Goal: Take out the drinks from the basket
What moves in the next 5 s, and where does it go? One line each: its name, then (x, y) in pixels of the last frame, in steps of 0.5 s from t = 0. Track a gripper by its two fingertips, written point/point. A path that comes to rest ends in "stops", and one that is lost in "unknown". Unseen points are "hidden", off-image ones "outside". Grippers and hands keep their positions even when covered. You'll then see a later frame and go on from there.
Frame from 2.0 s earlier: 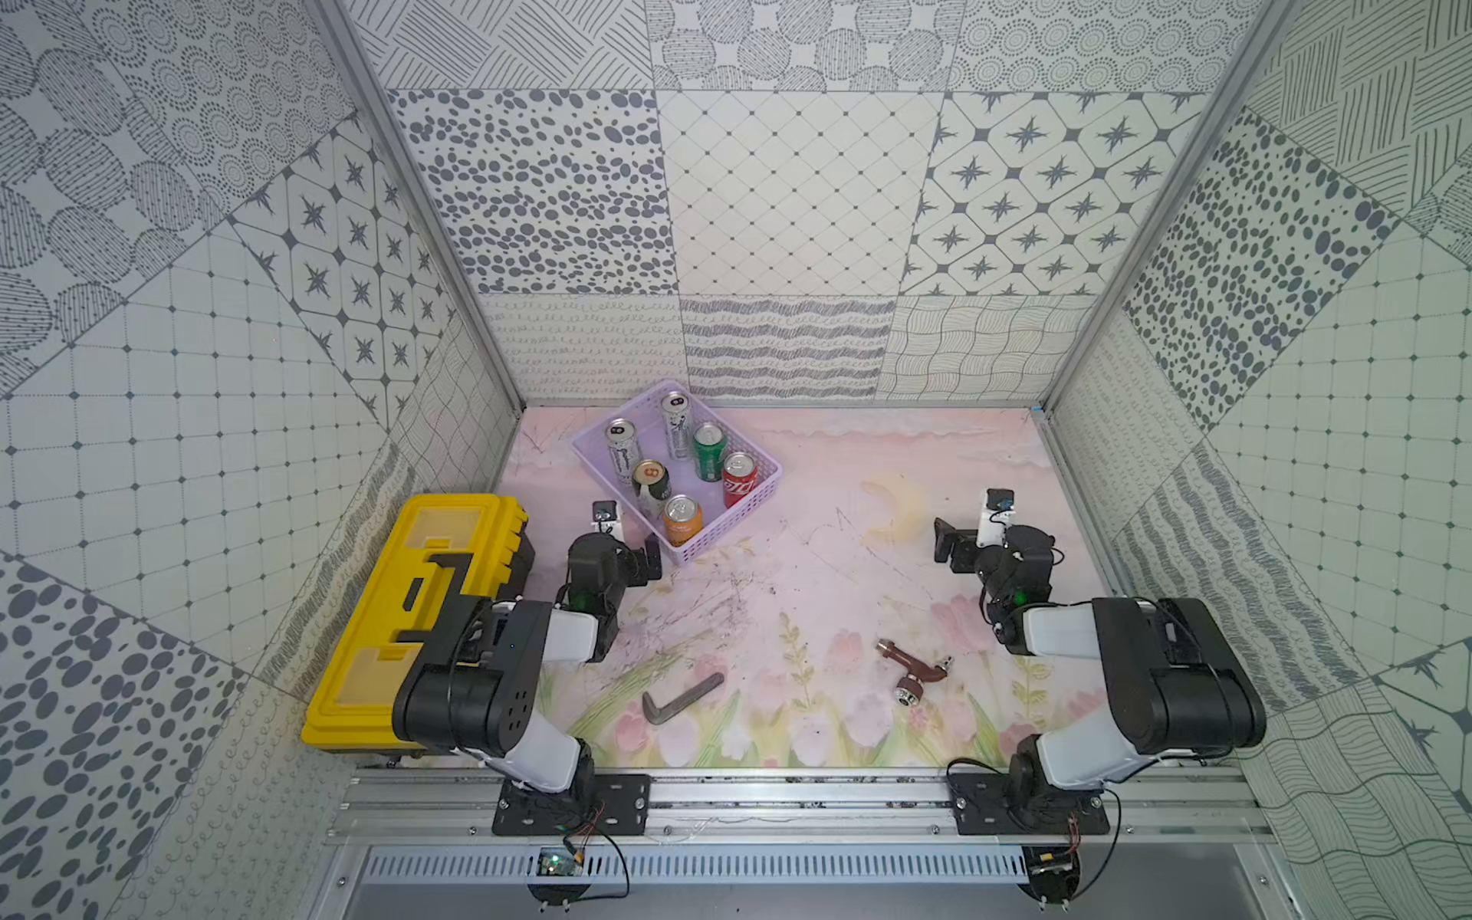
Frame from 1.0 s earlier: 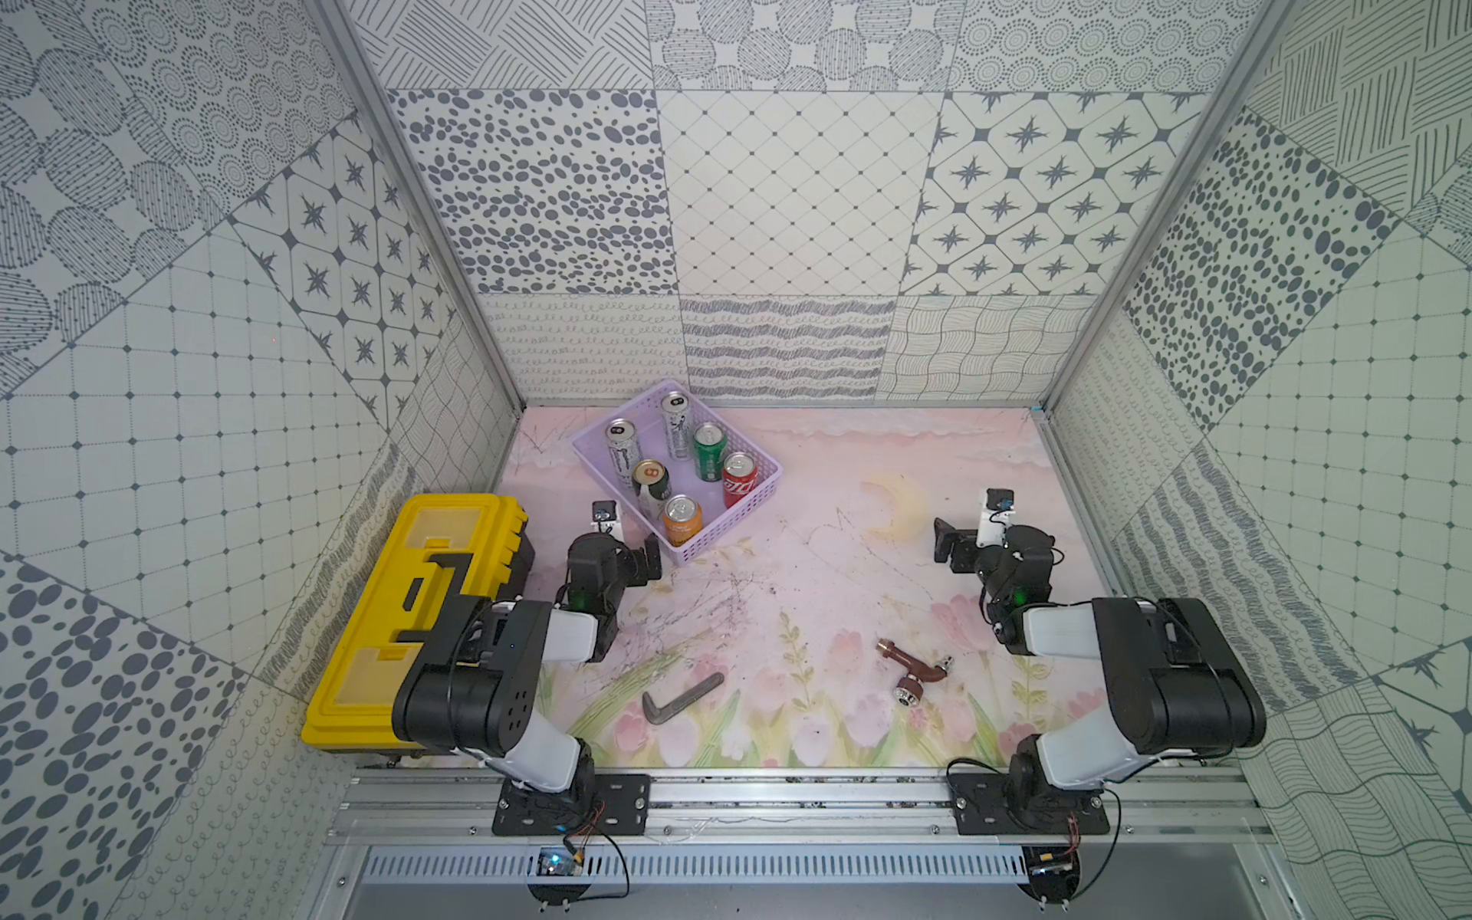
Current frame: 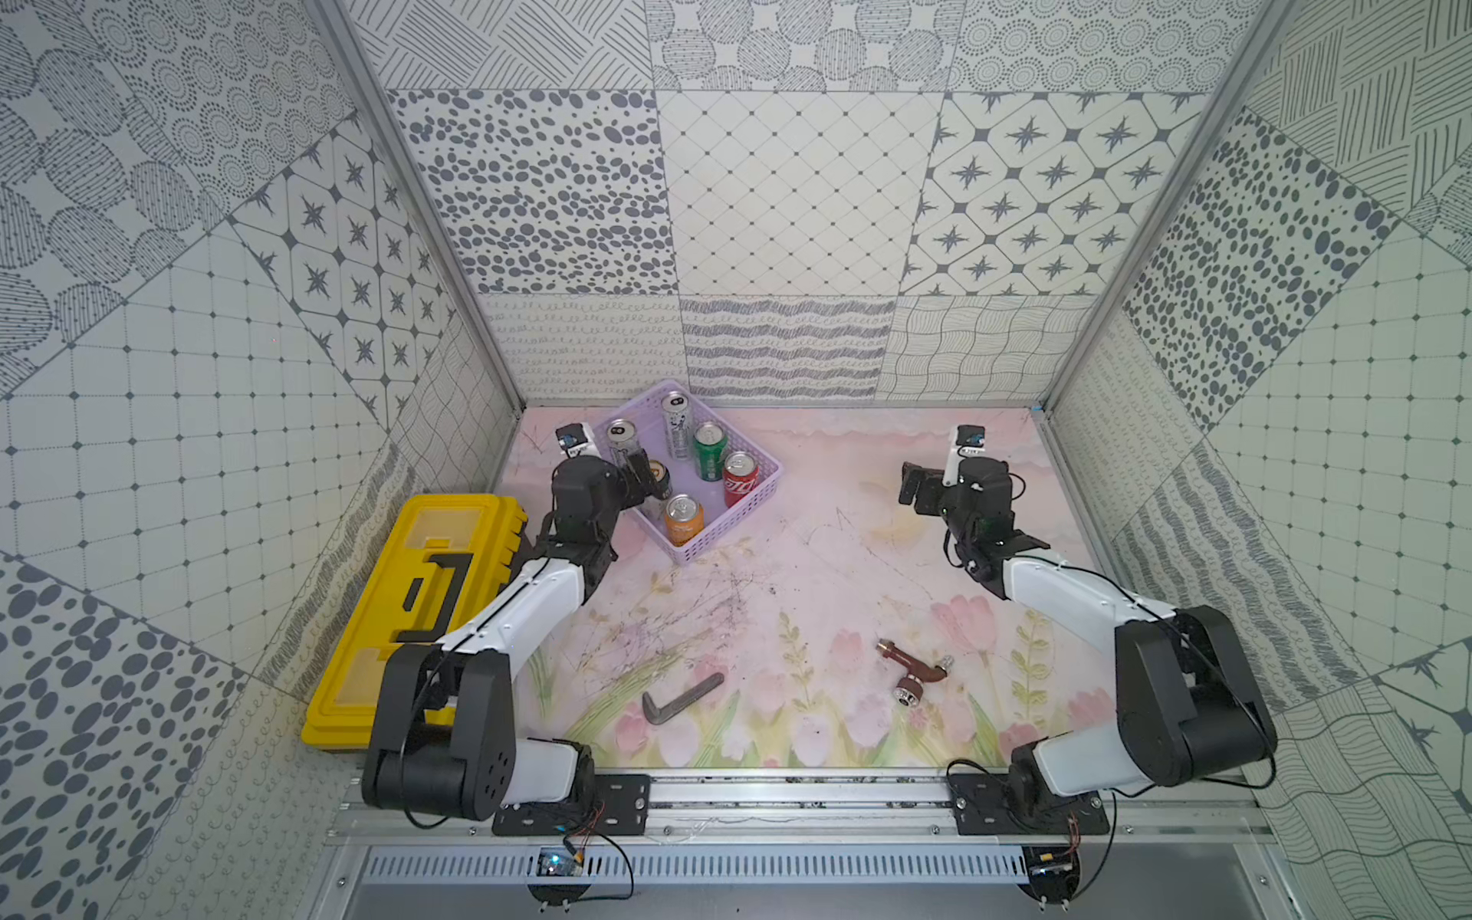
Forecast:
purple plastic basket: (676, 472) (676, 472) (676, 472) (676, 472) (676, 472) (678, 472) (702, 478) (777, 495) (789, 501) (799, 517) (804, 523)
tall white can: (623, 449) (623, 449) (623, 449) (623, 449) (623, 449) (625, 448) (653, 442) (741, 451) (754, 458) (763, 472) (766, 478)
tall white can: (676, 423) (676, 423) (676, 423) (676, 423) (676, 423) (678, 423) (711, 428) (805, 451) (817, 460) (828, 476) (830, 481)
green soda can: (708, 451) (708, 451) (708, 451) (708, 451) (708, 451) (710, 452) (734, 465) (814, 495) (826, 506) (836, 523) (839, 529)
red cola can: (738, 478) (738, 478) (738, 478) (738, 478) (738, 478) (739, 480) (750, 501) (817, 536) (826, 550) (836, 569) (839, 575)
dark green can with gold top: (651, 485) (651, 485) (651, 485) (651, 485) (651, 485) (652, 485) (665, 485) (741, 497) (750, 504) (760, 521) (764, 527)
orange soda can: (683, 520) (683, 520) (683, 520) (683, 520) (683, 520) (683, 520) (678, 529) (738, 543) (745, 550) (755, 570) (759, 577)
left gripper: (644, 453)/(616, 458) (651, 439)/(626, 432) (655, 449)/(630, 439) (669, 453)/(646, 439) (672, 457)/(649, 444) (672, 463)/(651, 449) (676, 472)/(653, 455) (685, 474)/(662, 455) (692, 474)/(669, 455) stops
right gripper: (902, 499)/(906, 467) (886, 488)/(892, 458) (858, 469)/(865, 439) (768, 446)/(770, 421) (756, 460)/(760, 438) (762, 471)/(765, 457) (777, 501)/(777, 488) (846, 547)/(849, 534) (858, 563)/(860, 550) (870, 581)/(873, 565) (877, 584)/(879, 560)

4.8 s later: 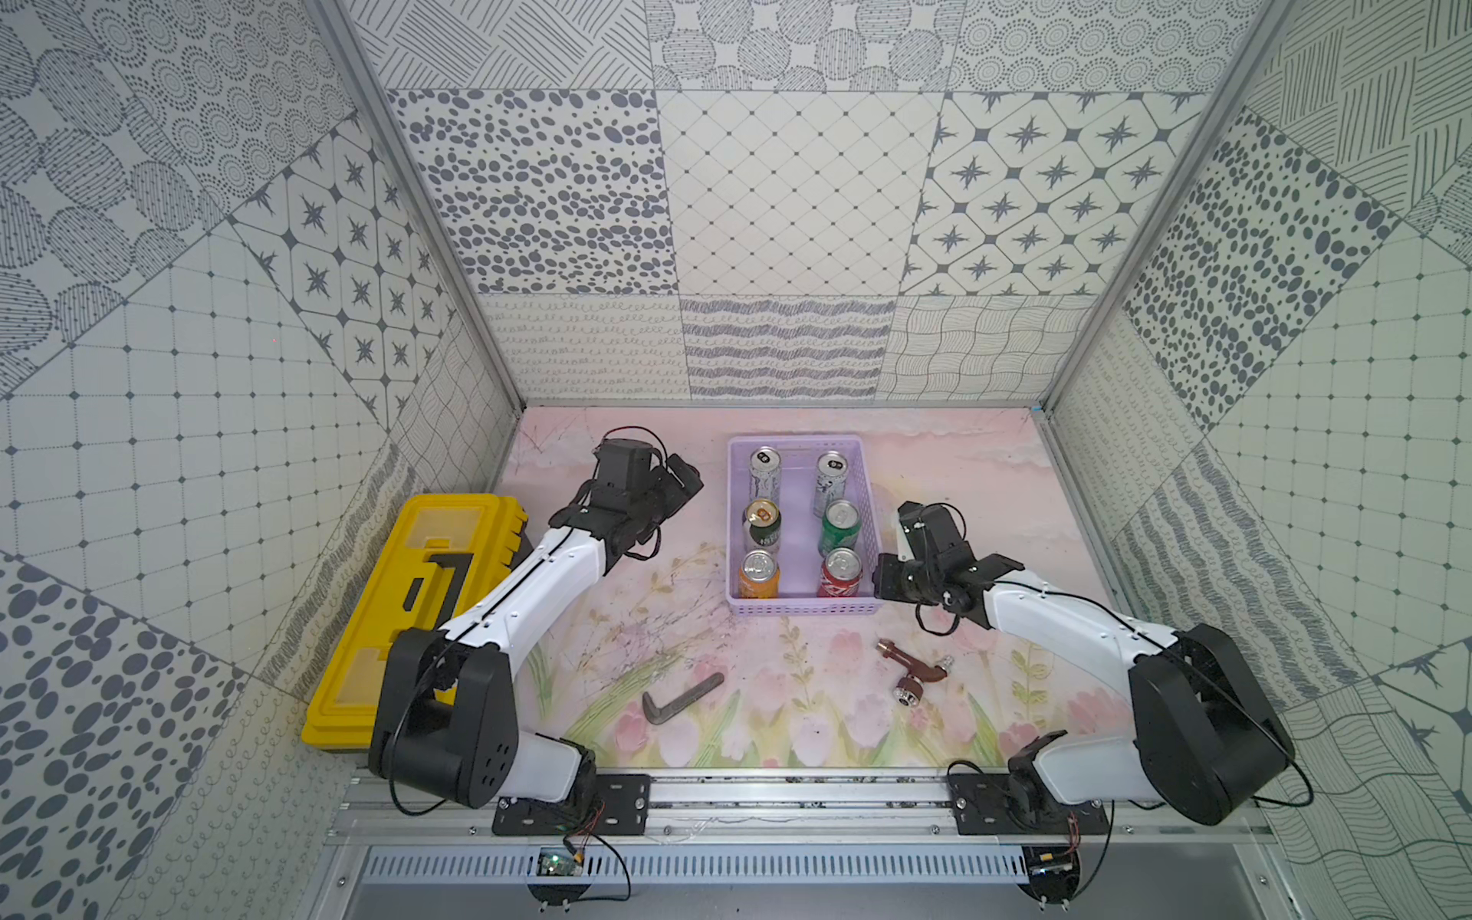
tall white can: (830, 481) (830, 481) (830, 481) (830, 481) (830, 481) (830, 481) (846, 460) (886, 432) (889, 439) stops
left gripper: (699, 474)/(676, 455) (705, 470)/(682, 452) (741, 472)/(720, 453) (717, 481)/(696, 457) (712, 485)/(692, 461) (707, 485)/(688, 464) (708, 488)/(690, 466) (715, 484)/(695, 461) (738, 476)/(717, 454) (749, 477)/(726, 458) (753, 477)/(730, 460)
right gripper: (874, 589)/(876, 570) (879, 578)/(882, 549) (860, 517)/(860, 485) (828, 481)/(829, 449) (814, 482)/(816, 451) (816, 485)/(819, 457) (842, 460)/(845, 431) (883, 426)/(889, 396) (881, 432)/(886, 402) (868, 442)/(871, 410) (868, 435)/(872, 403)

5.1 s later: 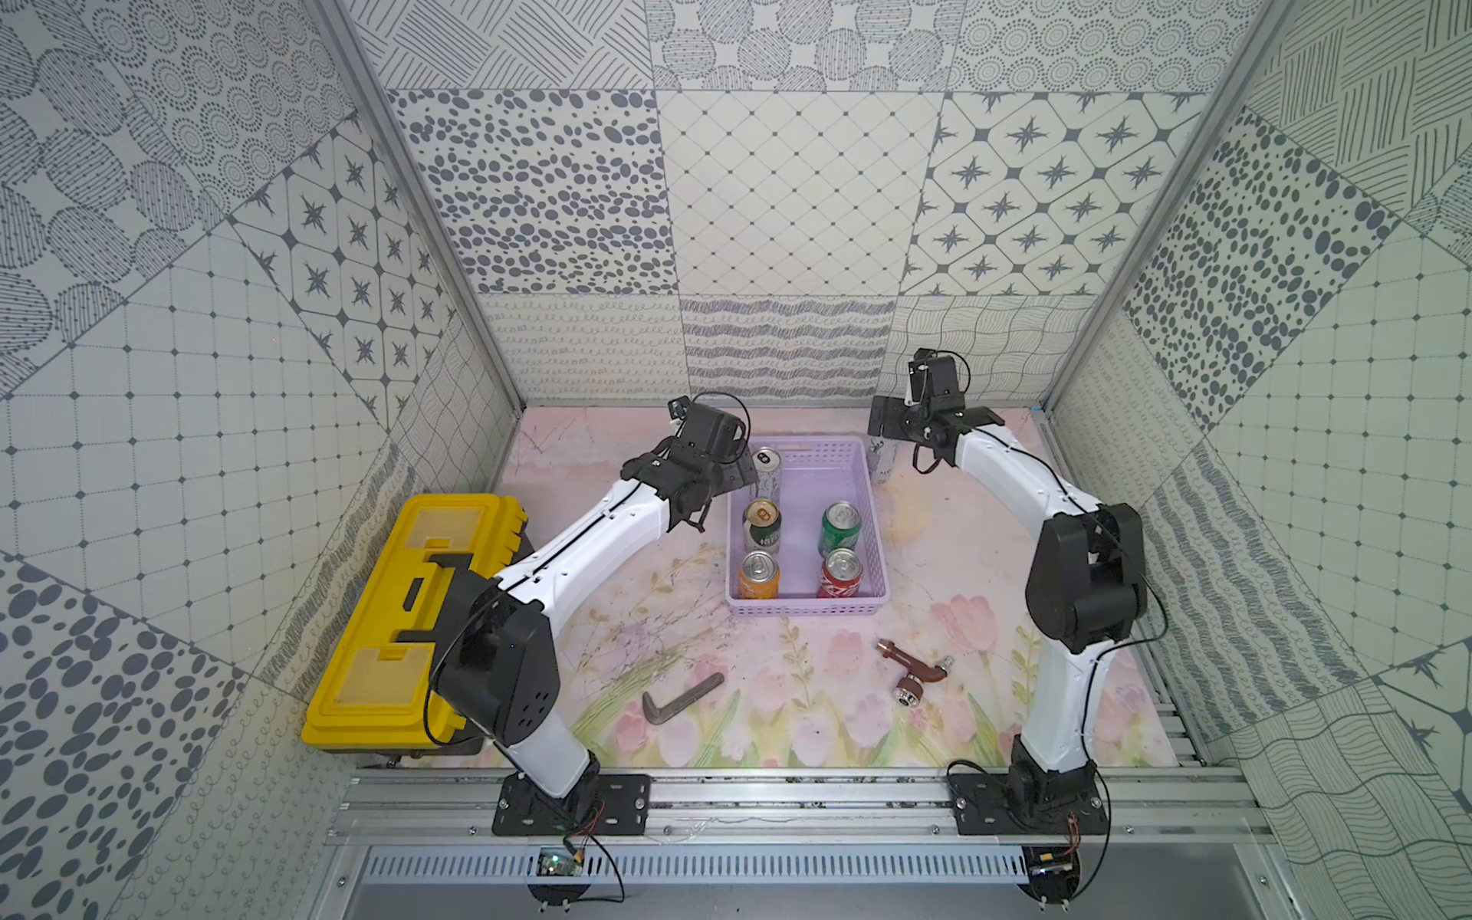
tall white can: (766, 478) (766, 478) (766, 478) (766, 478) (744, 454) (711, 447) (703, 448) (702, 449) (702, 449) hidden hidden
left gripper: (754, 476)/(731, 460) (787, 460)/(747, 465) (790, 470)/(747, 473) (786, 474)/(749, 476) (762, 442)/(728, 444) (729, 431)/(695, 435) (726, 430)/(687, 436) (729, 425)/(686, 433) (737, 442)/(696, 450) (749, 477)/(710, 484) (757, 486)/(718, 493)
right gripper: (869, 432)/(874, 400) (867, 467)/(872, 430) (874, 472)/(878, 435) (876, 474)/(881, 437) (888, 464)/(893, 427) (880, 464)/(887, 427) (870, 470)/(877, 433) (854, 476)/(859, 439) (830, 499)/(832, 462) (817, 534)/(818, 498) (823, 546)/(823, 513)

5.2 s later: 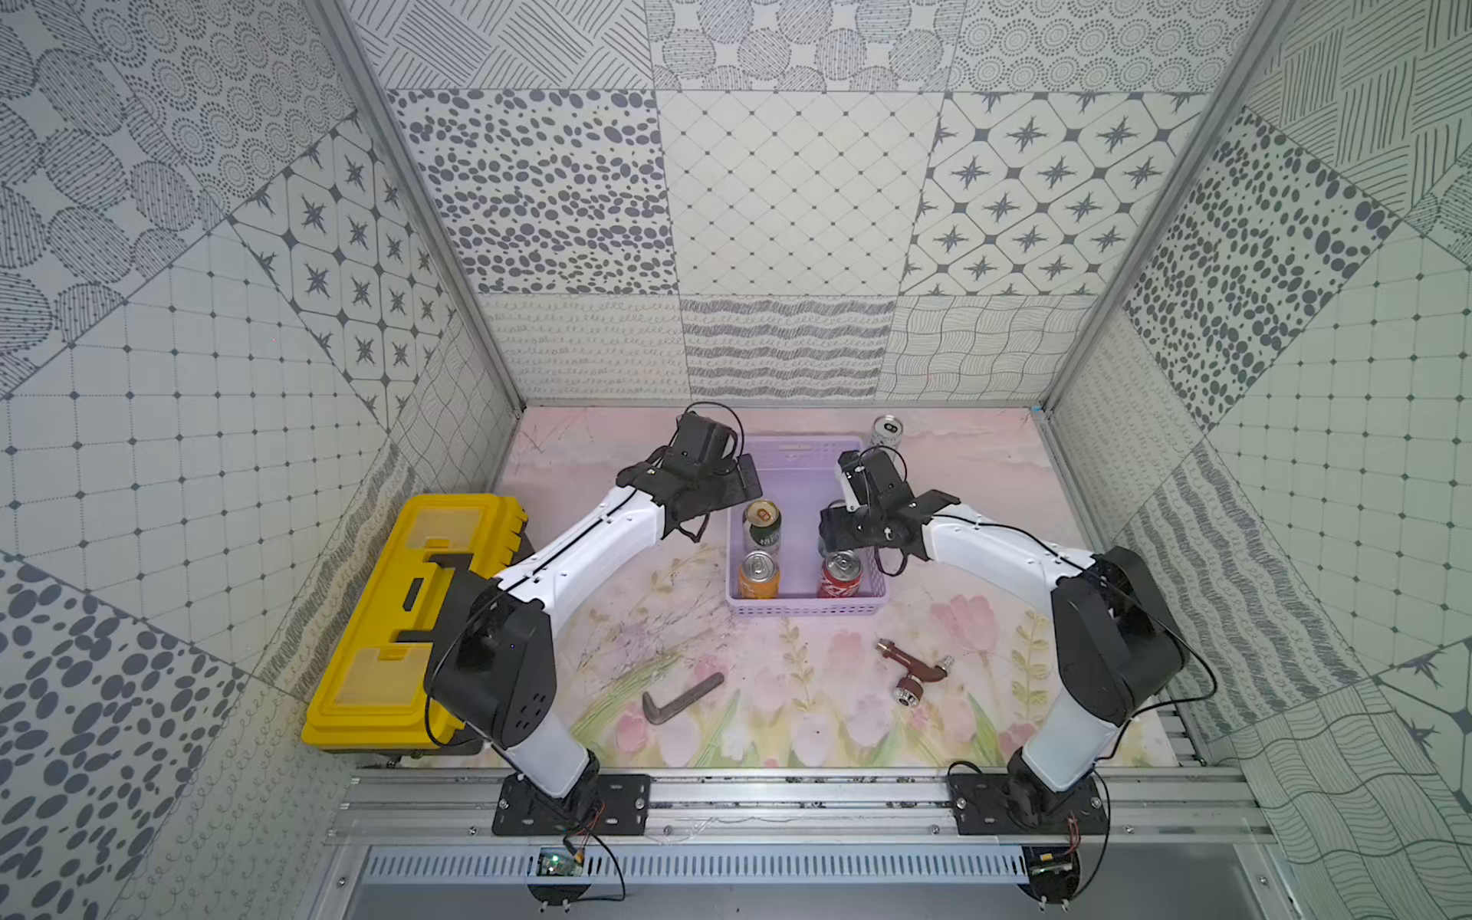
green soda can: (839, 529) (845, 503) (910, 476) (897, 504) stops
dark green can with gold top: (764, 527) (764, 527) (764, 527) (764, 527) (764, 527) (764, 527) (764, 527) (758, 520) (744, 505) (730, 489) (705, 495)
left gripper: (759, 488)/(720, 495) (759, 487)/(720, 494) (757, 485)/(718, 492) (759, 485)/(720, 492) (760, 486)/(721, 493) (772, 495)/(731, 500) (789, 510)/(745, 511) (782, 510)/(740, 510) (766, 497)/(726, 497) (749, 484)/(712, 484) (726, 486)/(687, 489)
right gripper: (826, 545)/(826, 513) (836, 524)/(838, 487) (897, 492)/(901, 458) (883, 511)/(886, 478) (873, 508)/(878, 474) stops

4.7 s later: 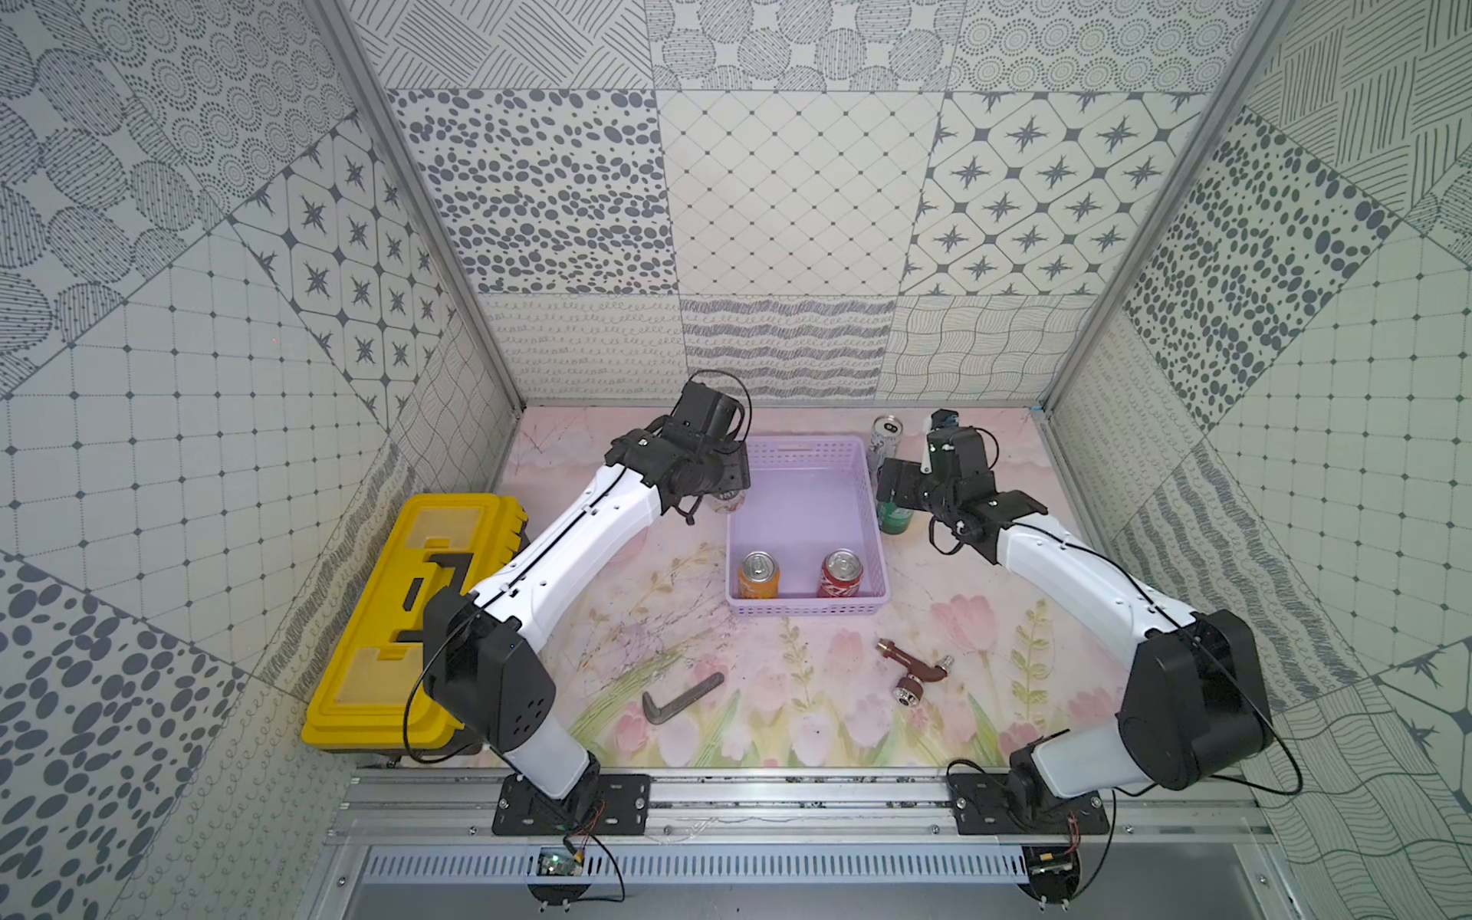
red cola can: (839, 575) (839, 575) (839, 575) (839, 575) (839, 575) (839, 575) (839, 575) (839, 575) (839, 575) (880, 551) (914, 538)
dark green can with gold top: (725, 483) (692, 502) (688, 502) (692, 498) (696, 493) hidden hidden hidden hidden hidden hidden
left gripper: (743, 478)/(706, 478) (714, 492)/(673, 496) (714, 488)/(671, 494) (721, 479)/(675, 487) (728, 471)/(680, 480) (736, 485)/(691, 493) (745, 501)/(704, 508) stops
right gripper: (876, 499)/(883, 462) (876, 501)/(883, 464) (876, 501)/(883, 465) (875, 501)/(882, 465) (874, 501)/(881, 465) (860, 512)/(865, 475) (842, 531)/(844, 495) (817, 584)/(817, 550) (826, 598)/(823, 563) (869, 574)/(869, 539) (903, 558)/(906, 523)

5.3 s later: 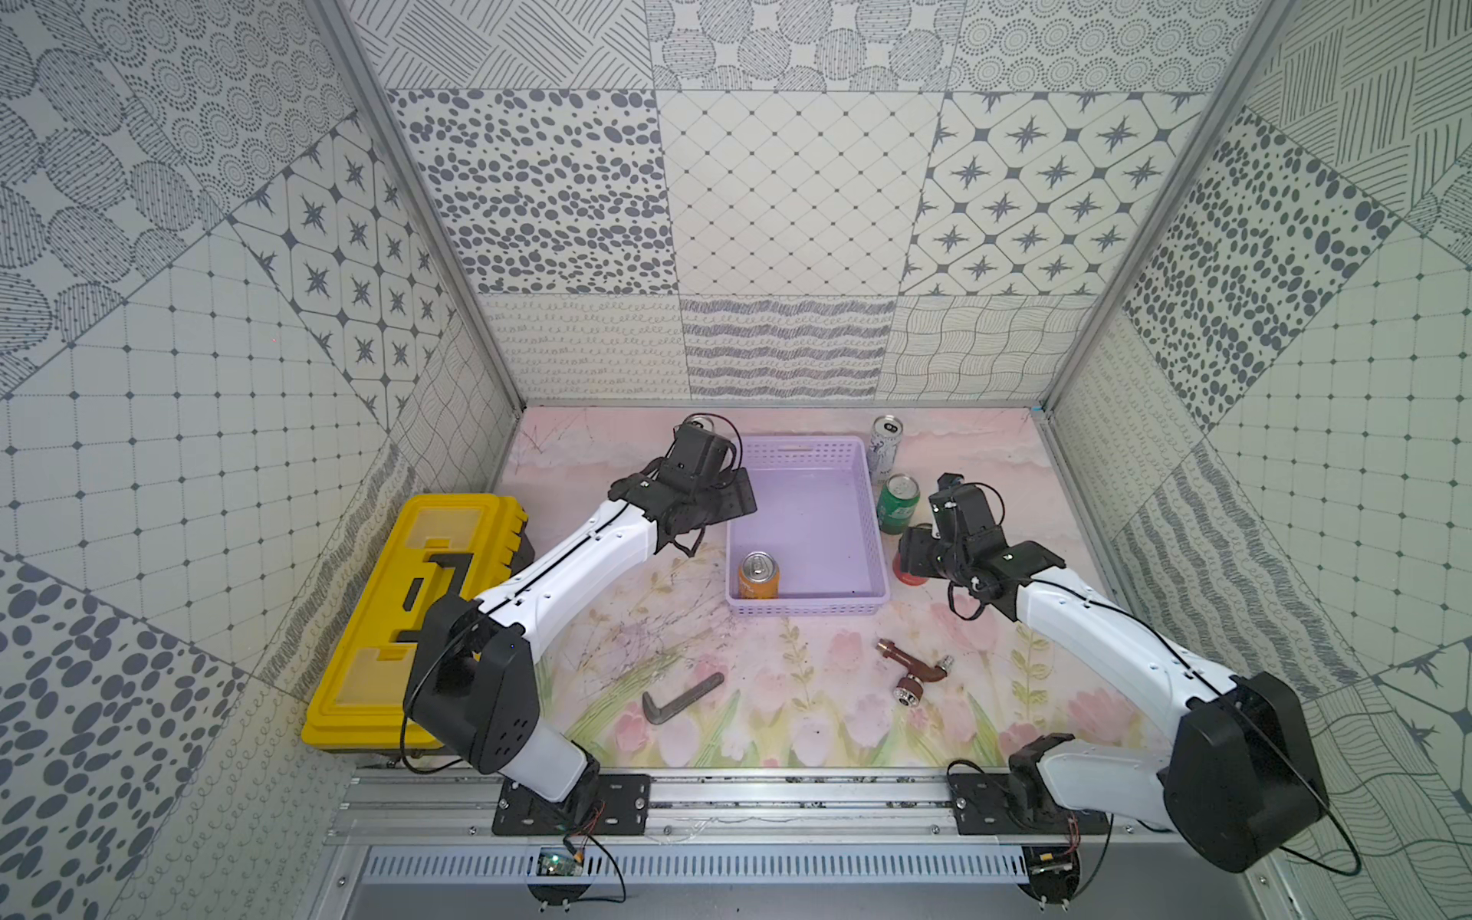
orange soda can: (759, 577) (759, 577) (759, 577) (759, 577) (759, 577) (759, 577) (735, 570) (711, 563) (688, 557) (697, 554) (706, 552)
left gripper: (754, 504)/(713, 511) (756, 506)/(715, 513) (764, 517)/(722, 522) (781, 551)/(735, 551) (787, 579)/(741, 574) (782, 582)/(743, 577) (759, 571)/(718, 569) (736, 560)/(694, 560) (713, 550)/(669, 552) (722, 546)/(679, 550) (731, 543)/(688, 547)

